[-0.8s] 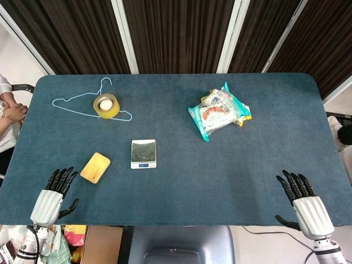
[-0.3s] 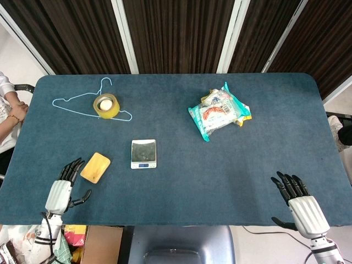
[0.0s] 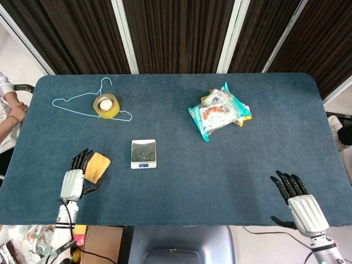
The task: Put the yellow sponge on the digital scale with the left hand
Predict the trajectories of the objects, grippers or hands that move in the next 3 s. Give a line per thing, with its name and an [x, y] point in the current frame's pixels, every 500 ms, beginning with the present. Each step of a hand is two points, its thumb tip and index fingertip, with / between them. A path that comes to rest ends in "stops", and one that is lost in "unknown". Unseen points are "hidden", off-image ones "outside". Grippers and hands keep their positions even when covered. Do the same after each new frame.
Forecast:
yellow sponge: [95, 168] [94, 166] [105, 155] [126, 151] [147, 150] [143, 148] [143, 148]
left robot hand: [101, 179]/[92, 151] [101, 173]/[89, 148] [112, 163]/[100, 135] [132, 158]/[123, 130] [153, 158]/[147, 130] [149, 158]/[146, 131] [118, 182]/[118, 155]
right robot hand: [272, 217]/[271, 177] [274, 217]/[274, 177] [274, 216]/[274, 176] [275, 216]/[276, 175] [278, 216]/[278, 175] [280, 216]/[281, 175] [278, 218]/[278, 177]

